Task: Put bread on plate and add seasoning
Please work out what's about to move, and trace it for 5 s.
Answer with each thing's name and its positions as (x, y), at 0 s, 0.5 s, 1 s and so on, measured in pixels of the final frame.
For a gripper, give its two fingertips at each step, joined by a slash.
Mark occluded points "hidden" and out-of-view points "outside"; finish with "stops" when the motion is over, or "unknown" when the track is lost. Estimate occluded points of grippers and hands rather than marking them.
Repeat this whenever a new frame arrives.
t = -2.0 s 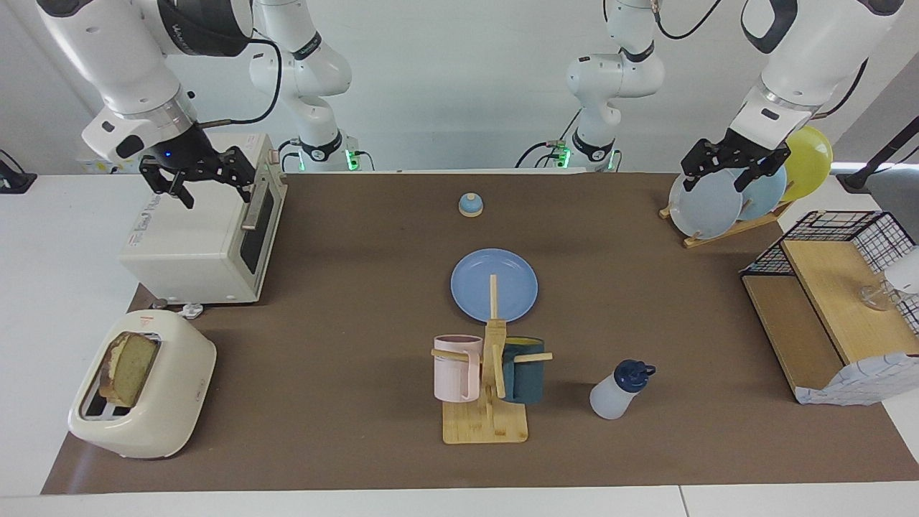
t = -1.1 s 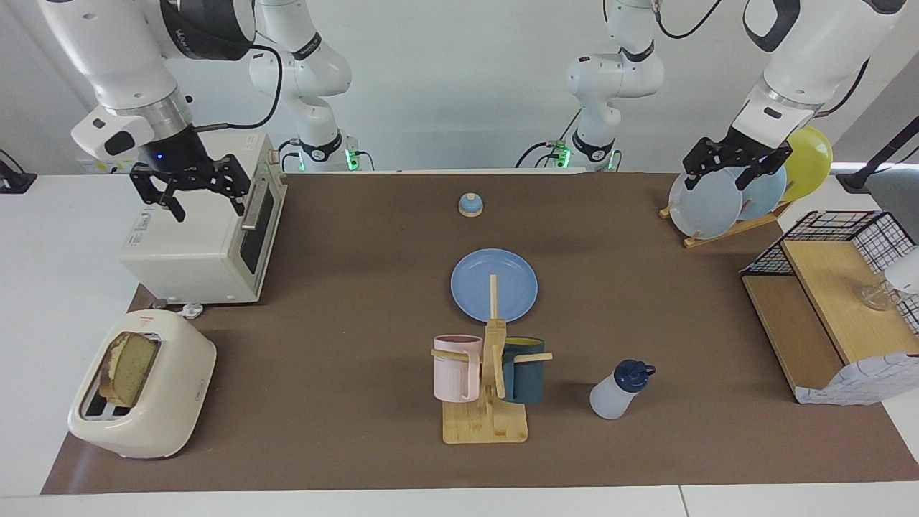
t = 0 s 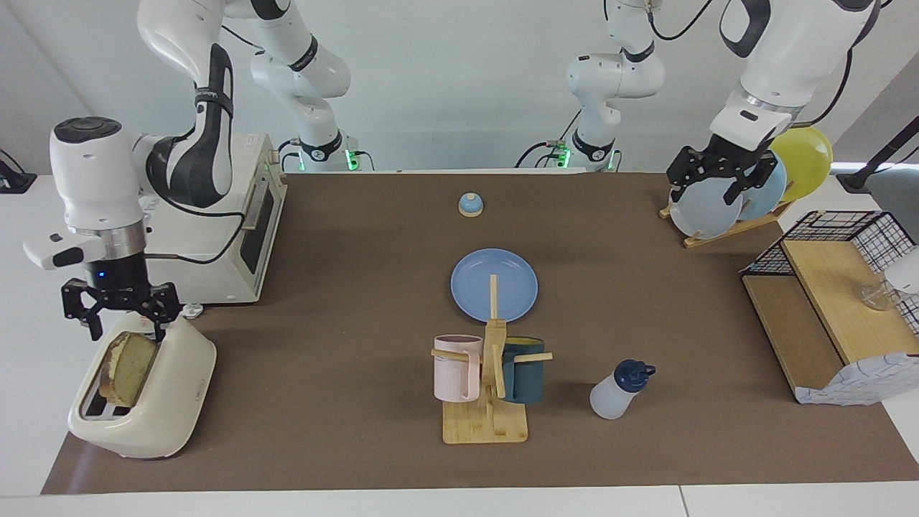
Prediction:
slice of bread: (128, 371) (126, 370) (122, 361) (220, 305) (391, 261) (489, 256) (512, 263) (511, 266) (508, 272) (500, 277) (500, 280)
robot's left gripper: (677, 199)/(726, 200) (630, 224)/(677, 228) (597, 265)/(642, 269) (589, 310)/(631, 314) (583, 334)/(623, 337) (583, 360)/(624, 358) (585, 373)/(628, 371) (589, 380)/(631, 378) (597, 391)/(640, 388) (600, 398)/(644, 394) (611, 408)/(655, 403)
robot's right gripper: (99, 339)/(158, 340) (108, 345)/(125, 344) (112, 328)/(117, 327) (209, 269)/(214, 268) (390, 234)/(393, 233) (487, 229)/(490, 228) (502, 246)/(505, 246) (505, 245)/(508, 244) (495, 251)/(498, 251) stops

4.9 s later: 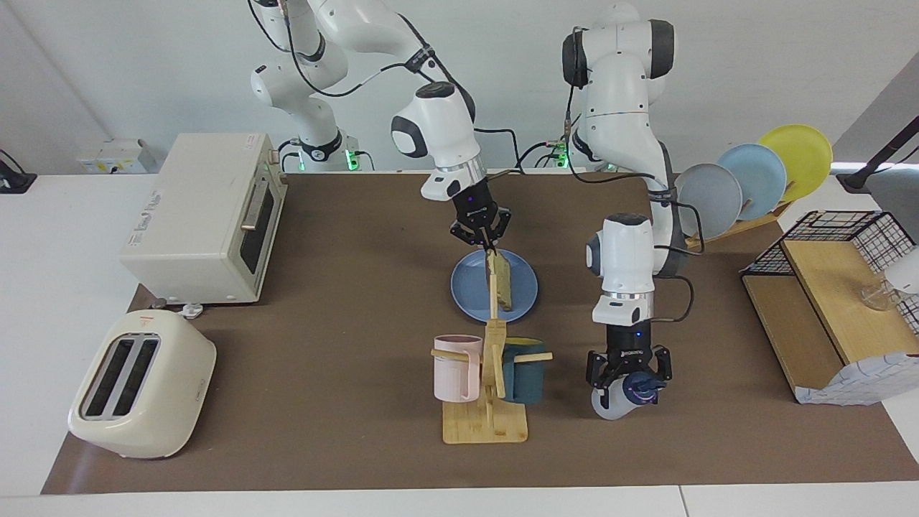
squeeze bottle with blue cap: (623, 395) (625, 395) (629, 396) (639, 393) (654, 368) (655, 324) (621, 261) (583, 209) (565, 192) stops
robot's left gripper: (610, 407)/(654, 402) (609, 411)/(642, 407) (616, 412)/(640, 410) (627, 412)/(649, 409) (642, 379)/(666, 379) (636, 318)/(661, 325) (611, 241)/(630, 255) (569, 210)/(581, 226) (557, 193)/(566, 209) stops
robot's right gripper: (492, 257)/(495, 256) (490, 259)/(493, 258) (473, 261)/(497, 254) (439, 264)/(480, 255) (448, 257)/(489, 247) (446, 229)/(490, 222) (466, 204)/(507, 197) (467, 187)/(508, 177) (483, 180)/(517, 170) (515, 168)/(539, 160) (519, 169)/(537, 163)

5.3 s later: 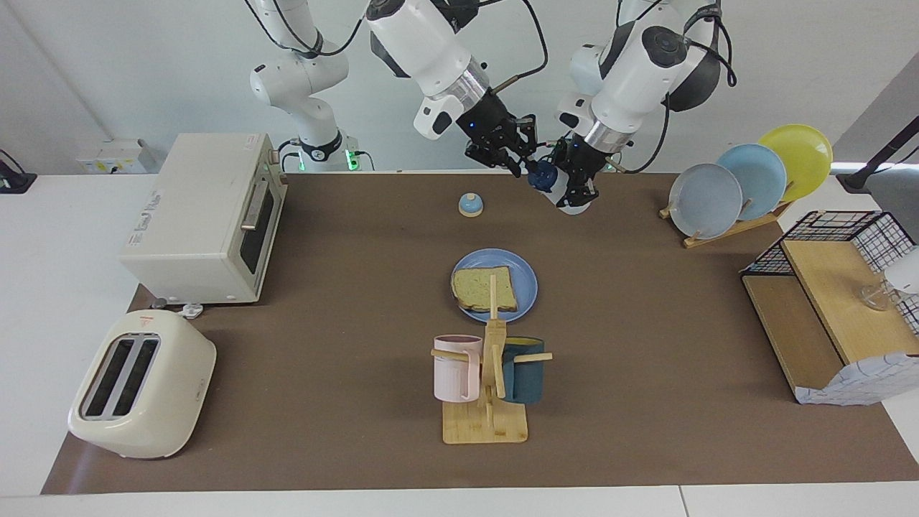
robot's right gripper: (520, 175)/(536, 169) (524, 174)/(534, 171) (529, 171)/(536, 168) (528, 172)/(535, 170) (527, 175)/(534, 174) (528, 176)/(534, 174) (533, 184)/(539, 183) (537, 190)/(547, 187) (531, 192)/(546, 187) (520, 190)/(538, 184) (517, 183)/(533, 177)

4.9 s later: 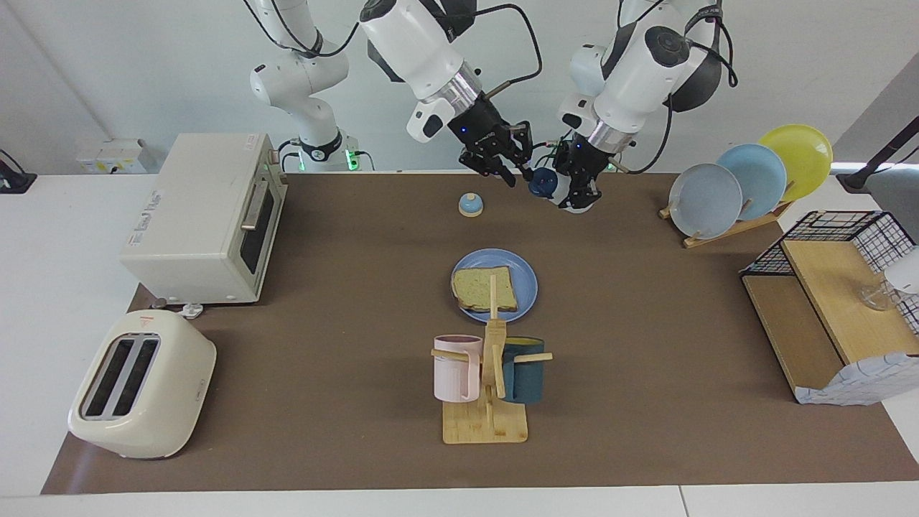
squeeze bottle with blue cap: (561, 188) (561, 188) (561, 188) (561, 188) (561, 188) (563, 189) (566, 205) (555, 224) (548, 239) (556, 249) (570, 252)
robot's left gripper: (556, 192)/(564, 208) (556, 192)/(564, 208) (556, 192)/(564, 208) (556, 192)/(564, 208) (555, 191)/(563, 207) (556, 192)/(565, 208) (566, 206)/(575, 221) (556, 229)/(562, 242) (558, 239)/(562, 251) (568, 254)/(568, 266) (589, 250)/(589, 262)
robot's right gripper: (515, 185)/(531, 180) (519, 181)/(533, 176) (525, 179)/(527, 179) (522, 179)/(524, 179) (507, 188)/(524, 182) (380, 226)/(426, 219) (239, 176)/(291, 178) (229, 178)/(281, 179) (225, 182)/(276, 183) (219, 183)/(270, 183) (194, 186)/(247, 185)

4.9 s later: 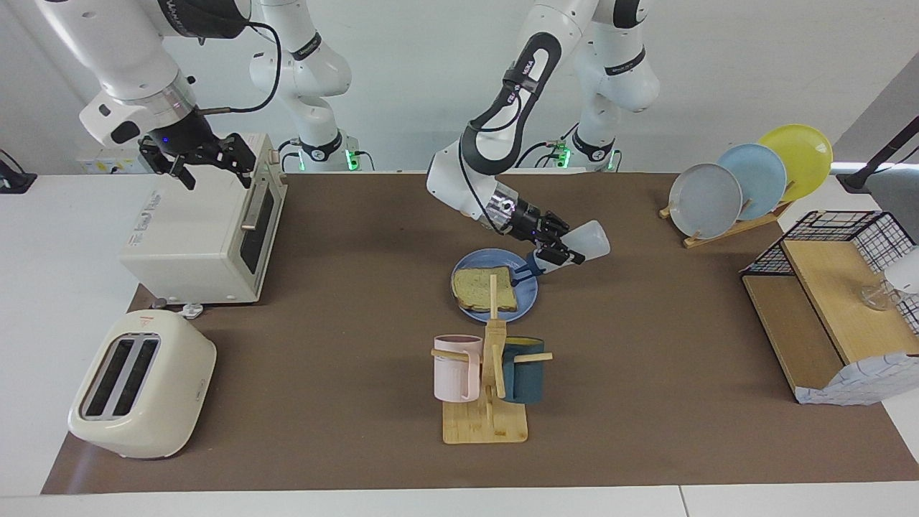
squeeze bottle with blue cap: (569, 250) (573, 261) (550, 250) (564, 258) (564, 261) (562, 263) (559, 260) (554, 256) (597, 247) (635, 251) (653, 288)
robot's left gripper: (585, 250)/(585, 262) (587, 262)/(587, 274) (557, 245)/(554, 256) (601, 264)/(602, 277) (569, 258)/(566, 270) (585, 266)/(583, 279) (558, 256)/(554, 268) (578, 256)/(580, 268) (621, 243)/(635, 253) (639, 264)/(660, 272) (643, 307)/(669, 310)

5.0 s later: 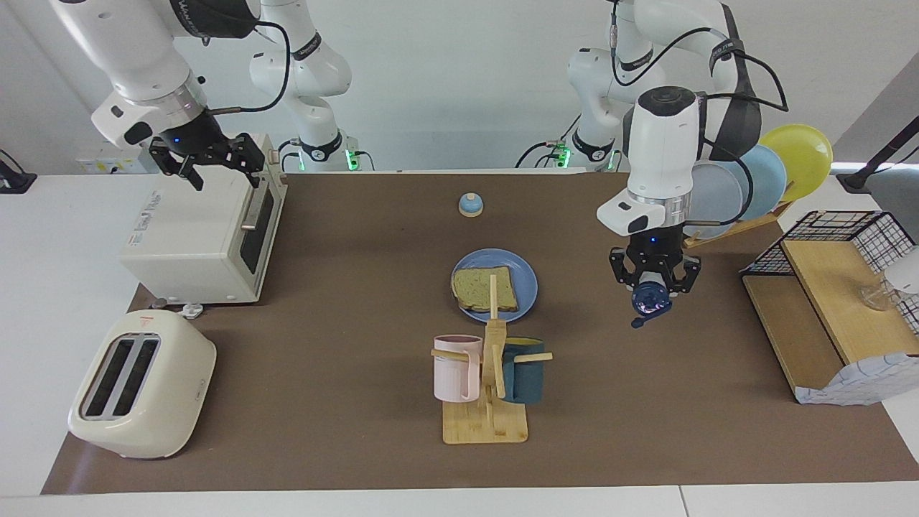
squeeze bottle with blue cap: (653, 286) (651, 313) (646, 334) (630, 362) (628, 371) (624, 380) stops
robot's left gripper: (642, 304)/(667, 307) (639, 331)/(663, 331) (629, 358)/(652, 360) (620, 378)/(641, 380) (614, 395)/(636, 397) (613, 395)/(634, 398) (609, 394)/(637, 397) (603, 386)/(648, 391) (607, 362)/(650, 366) (571, 318)/(613, 325) (549, 289)/(591, 294)
robot's right gripper: (202, 187)/(254, 185) (207, 187)/(259, 184) (215, 187)/(268, 184) stops

